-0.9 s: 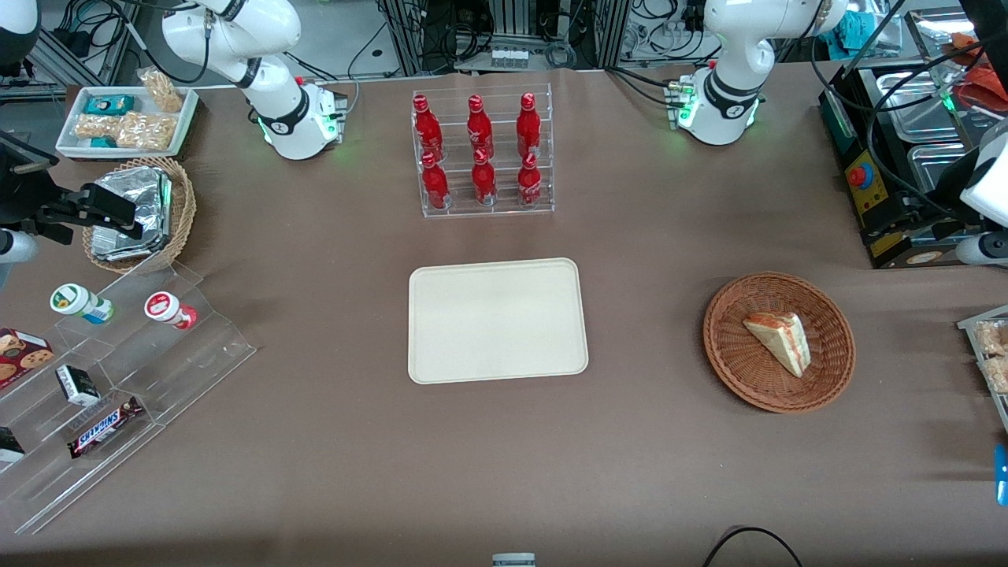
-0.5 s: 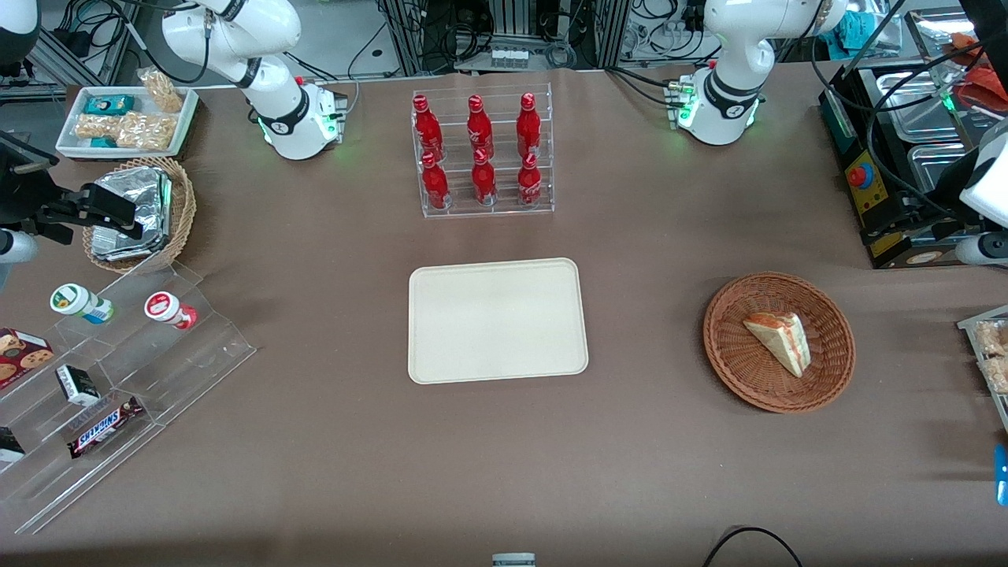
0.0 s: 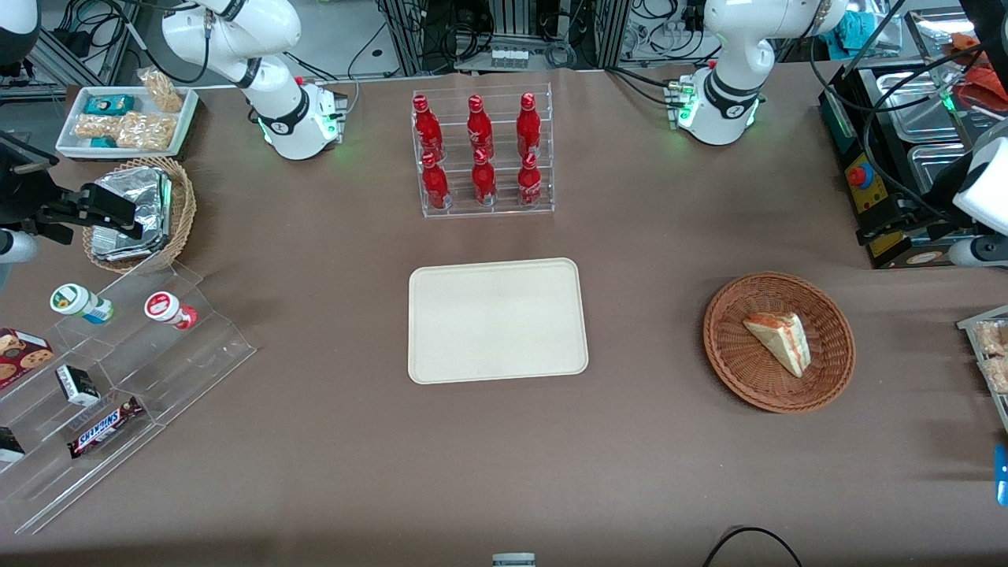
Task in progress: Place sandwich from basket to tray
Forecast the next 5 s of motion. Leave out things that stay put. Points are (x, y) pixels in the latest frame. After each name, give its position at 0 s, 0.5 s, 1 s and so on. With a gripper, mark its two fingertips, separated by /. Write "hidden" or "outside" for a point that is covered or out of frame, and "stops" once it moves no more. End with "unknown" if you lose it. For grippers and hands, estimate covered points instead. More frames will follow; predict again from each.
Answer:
triangular sandwich: (781, 340) (781, 340) (781, 340) (781, 340) (773, 336) (765, 333) (756, 329) (641, 336) (547, 329) (512, 321) (499, 317)
gripper: (862, 239)/(927, 234) (828, 262)/(885, 258) (782, 308)/(830, 305) (780, 328)/(815, 308) (773, 350)/(796, 320) (775, 342)/(790, 328) (753, 320)/(760, 317) (640, 322)/(647, 321) (535, 312)/(542, 311) (496, 302)/(503, 302) (485, 304)/(507, 302)

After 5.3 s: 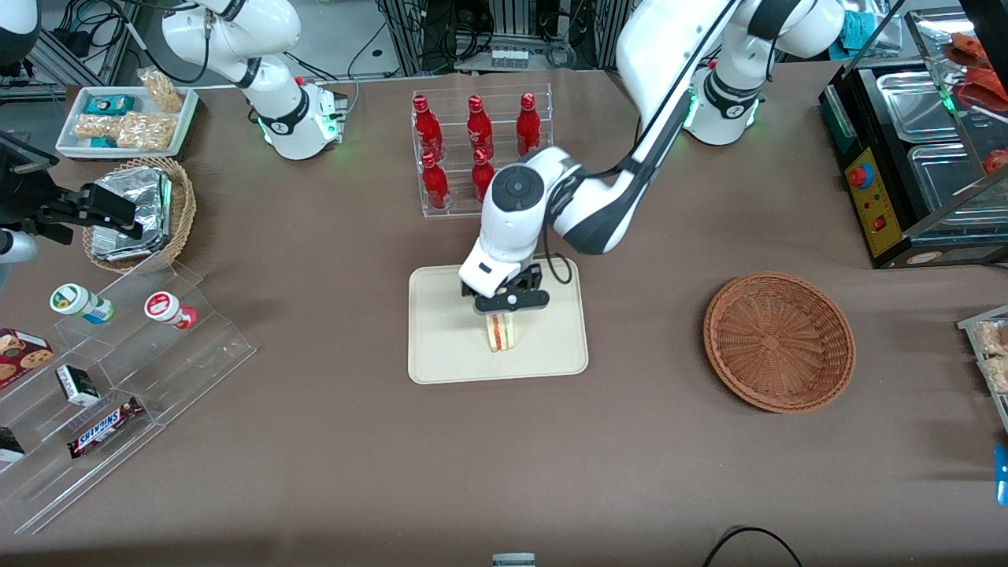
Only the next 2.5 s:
gripper: (478, 299)/(518, 295) (552, 284)/(600, 270) (639, 293)/(688, 281) (736, 260)/(792, 256) (802, 228)/(862, 230) (856, 228)/(921, 226)

